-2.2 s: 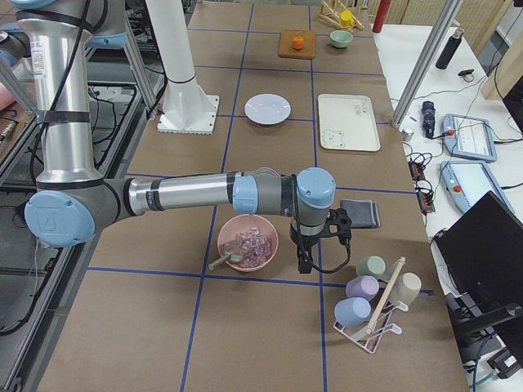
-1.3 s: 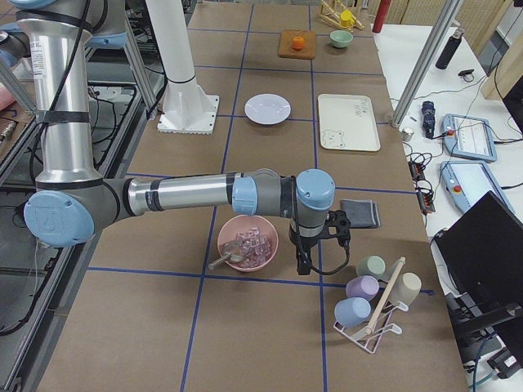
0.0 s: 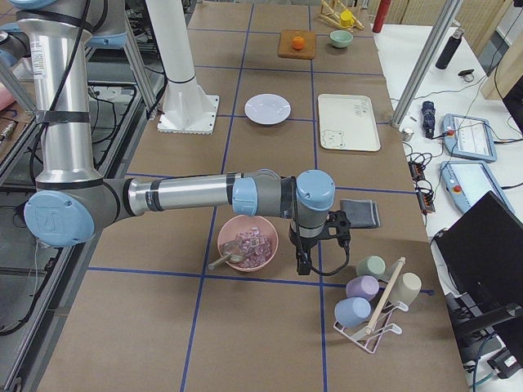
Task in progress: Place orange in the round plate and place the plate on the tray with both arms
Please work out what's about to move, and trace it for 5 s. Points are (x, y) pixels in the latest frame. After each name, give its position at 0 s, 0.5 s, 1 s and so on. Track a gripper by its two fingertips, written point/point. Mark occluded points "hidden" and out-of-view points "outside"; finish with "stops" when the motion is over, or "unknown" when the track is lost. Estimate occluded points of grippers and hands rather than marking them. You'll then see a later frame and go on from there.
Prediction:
robot's left gripper: outside outside outside outside outside (299, 7)/(299, 14) (301, 21)/(301, 28) (302, 34)/(301, 42) (301, 36)/(301, 45) (301, 39)/(300, 47) (301, 41)/(300, 49)

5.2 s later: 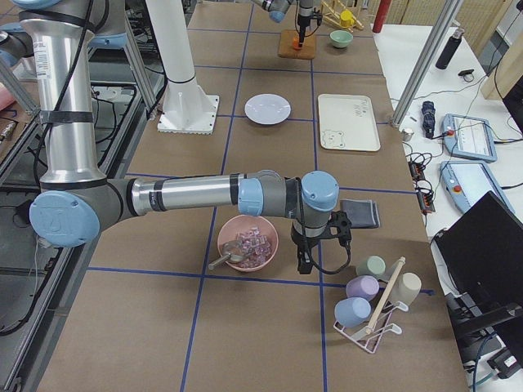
orange: (298, 42) (298, 42) (298, 42) (299, 42) (301, 41) (303, 39) (292, 67) (282, 88) (275, 96) (269, 105) (268, 106)
robot's left gripper: (301, 41)/(300, 49) (300, 41)/(299, 49) (298, 42)/(297, 50) (295, 41)/(294, 47) (298, 39)/(297, 45) (305, 50)/(306, 56) (295, 69)/(297, 75) (278, 92)/(279, 100) (267, 102)/(267, 110) (266, 105)/(266, 114) (269, 103)/(270, 111)
robot's right gripper: (298, 240)/(301, 269) (298, 240)/(301, 269) (298, 240)/(302, 269) (299, 240)/(302, 269) (299, 238)/(303, 267) (300, 235)/(304, 264) (302, 230)/(307, 258) (305, 223)/(310, 250) (305, 220)/(310, 248) (305, 212)/(310, 239) (305, 205)/(309, 232)

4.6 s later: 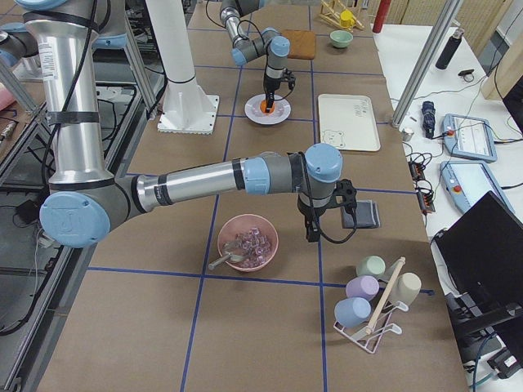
robot's left gripper: (266, 105)/(266, 114) (270, 100)/(270, 110) (272, 80)/(273, 90) (288, 61)/(289, 70) (299, 48)/(300, 58) (303, 47)/(305, 56) (305, 44)/(307, 55) stops
robot's right gripper: (305, 210)/(310, 237) (305, 204)/(309, 231) (302, 186)/(306, 213) (298, 157)/(299, 180) (298, 131)/(297, 152) (287, 114)/(285, 133) (280, 108)/(278, 127) (278, 110)/(276, 129) (274, 108)/(272, 127) (274, 110)/(272, 128) (272, 113)/(269, 131)

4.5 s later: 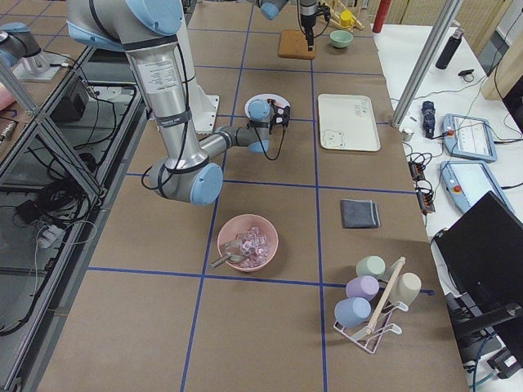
orange: (270, 106) (270, 106) (270, 106) (270, 106) (270, 105) (271, 104) (272, 102) (273, 99) (289, 96) (310, 94) (330, 92)
round white plate: (267, 109) (267, 109) (267, 109) (267, 108) (268, 108) (268, 107) (268, 105) (270, 102) (286, 100) (306, 98) (326, 96)
robot's left gripper: (308, 43)/(310, 53) (308, 43)/(310, 53) (308, 43)/(310, 54) (308, 43)/(310, 54) (308, 43)/(310, 54) (308, 43)/(310, 54) (308, 43)/(310, 54) (308, 43)/(310, 53) (309, 41)/(312, 51) (313, 34)/(315, 45) (315, 30)/(316, 42)
robot's right gripper: (274, 109)/(272, 128) (272, 112)/(270, 131) (271, 111)/(268, 129) (269, 107)/(266, 125) (267, 105)/(264, 123) (268, 106)/(265, 124) (268, 104)/(265, 120) (269, 106)/(268, 110) (273, 101)/(272, 103) (290, 98)/(290, 100) (319, 99)/(318, 101)

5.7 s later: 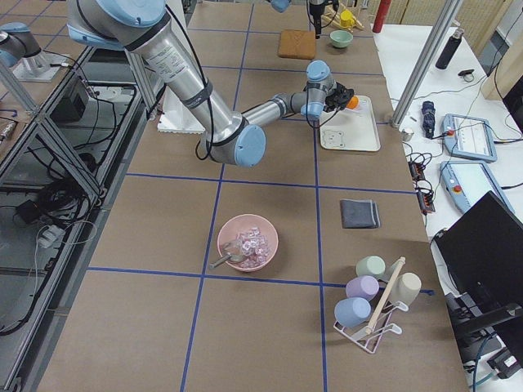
orange: (351, 102) (353, 104) (354, 105) (355, 106) (355, 109) (355, 112) stops
round white plate: (346, 106) (347, 107) (348, 109) (349, 109) (350, 112) (350, 116) stops
robot's left gripper: (316, 29)/(317, 41) (316, 30)/(317, 41) (316, 31)/(317, 42) (316, 31)/(317, 42) (316, 31)/(317, 42) (316, 31)/(317, 42) (317, 31)/(318, 42) (316, 29)/(317, 41) (313, 21)/(312, 31) outside/(306, 8) outside
robot's right gripper: (339, 107)/(338, 109) (343, 109)/(342, 111) (342, 111)/(341, 113) (343, 113)/(342, 115) (344, 116)/(343, 118) (346, 117)/(343, 122) (343, 121)/(335, 136) (339, 129)/(334, 146) (338, 157)/(339, 177) (323, 206)/(331, 230) (300, 234)/(306, 262)

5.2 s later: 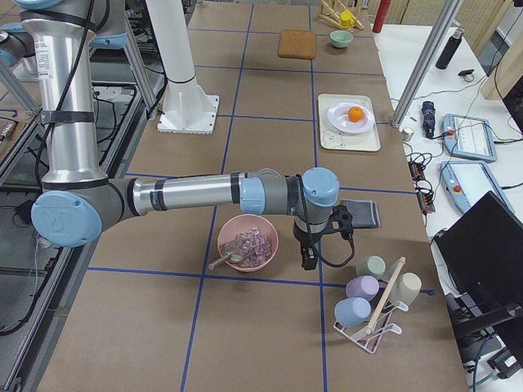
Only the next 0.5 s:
robot's right gripper: (300, 237)/(305, 265) (295, 250)/(298, 279)

